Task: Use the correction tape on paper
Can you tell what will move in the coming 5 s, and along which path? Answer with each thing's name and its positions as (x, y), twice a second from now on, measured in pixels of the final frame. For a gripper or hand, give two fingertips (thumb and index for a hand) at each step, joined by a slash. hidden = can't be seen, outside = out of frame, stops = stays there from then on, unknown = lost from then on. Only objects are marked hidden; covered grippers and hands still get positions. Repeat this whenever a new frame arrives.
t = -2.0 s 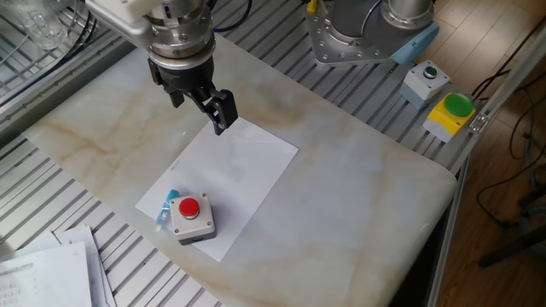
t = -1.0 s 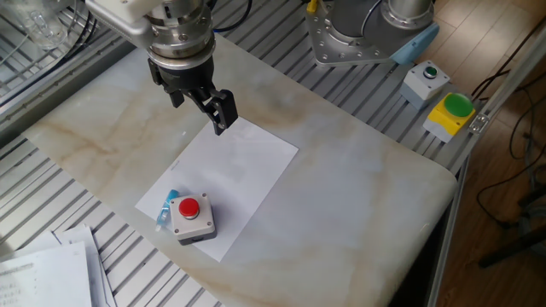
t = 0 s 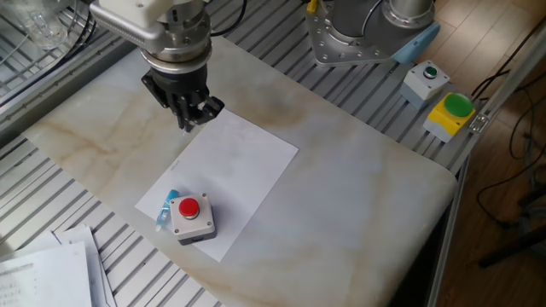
gripper: (188, 123)/(187, 123) (186, 123)/(185, 122) (186, 123)/(185, 122) (186, 123)/(185, 122) (187, 124)/(186, 124) (187, 125)/(186, 124) (180, 133)/(179, 132) (177, 131)/(176, 131) (177, 130)/(176, 129) (175, 130)/(174, 129) (172, 138)/(172, 137)

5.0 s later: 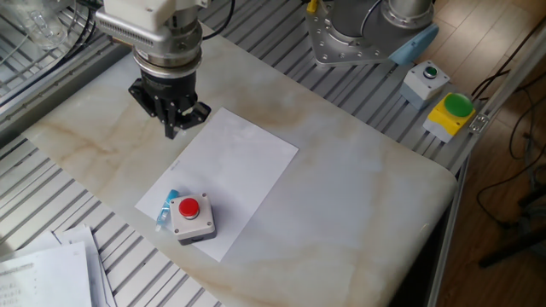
gripper: (174, 134)/(173, 134) (167, 152)/(166, 151) (171, 149)/(170, 149) (176, 144)/(171, 143) (181, 156)/(155, 151) (178, 169)/(151, 166) (180, 183)/(154, 179) (183, 193)/(156, 190) (184, 198)/(158, 195) (184, 200)/(157, 198) (182, 203)/(158, 200)

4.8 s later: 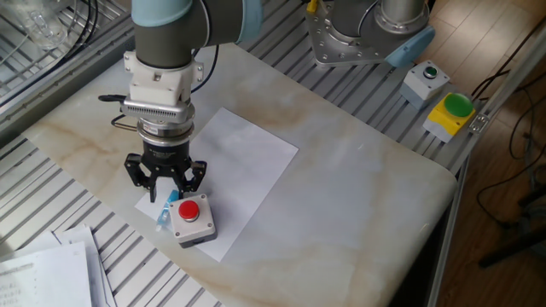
blue correction tape dispenser: (167, 210) (166, 209) (165, 209) (165, 209) (165, 208) (165, 208) (165, 207) (163, 187) (161, 156) (172, 148) (169, 154)
gripper: (183, 202)/(157, 199) (180, 204)/(158, 202) (179, 206)/(158, 204) (178, 206)/(159, 204) (179, 205)/(161, 203) (179, 201)/(165, 199) (172, 199)/(171, 199) (168, 182)/(167, 181) (166, 149)/(165, 149) (177, 136)/(176, 135) (179, 141)/(178, 141)

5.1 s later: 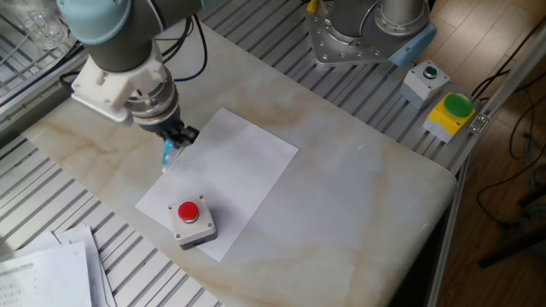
gripper: (177, 142)/(176, 142) (173, 149)/(172, 149) (175, 149)/(174, 148) (172, 152)/(171, 152) (175, 154)/(174, 154) (176, 152)/(175, 151) (178, 147)/(177, 147) stops

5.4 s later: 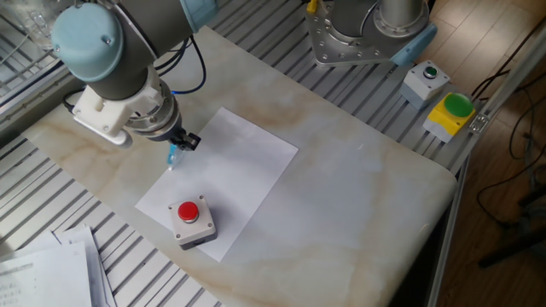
hand on the right: outside outside outside outside outside outside outside (408, 266)/(395, 239) (377, 243)/(365, 217) (338, 214)/(327, 189) (300, 185)/(290, 162)

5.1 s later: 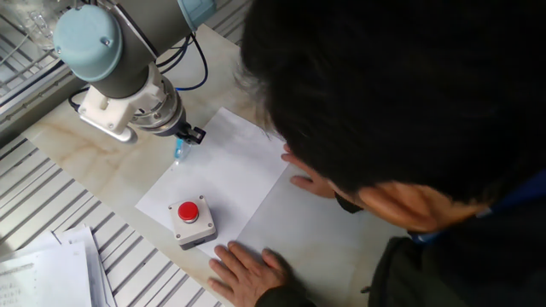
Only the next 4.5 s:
blue correction tape dispenser: (181, 150) (183, 148) (184, 146) (185, 144) (187, 142) (187, 140) (180, 147) (172, 154) stops
gripper: (188, 138)/(187, 138) (190, 136)/(190, 136) (191, 134)/(190, 134) (192, 133)/(191, 132) (193, 131)/(192, 130) (193, 127)/(193, 127) (187, 136)/(186, 136) (179, 143)/(178, 142) stops

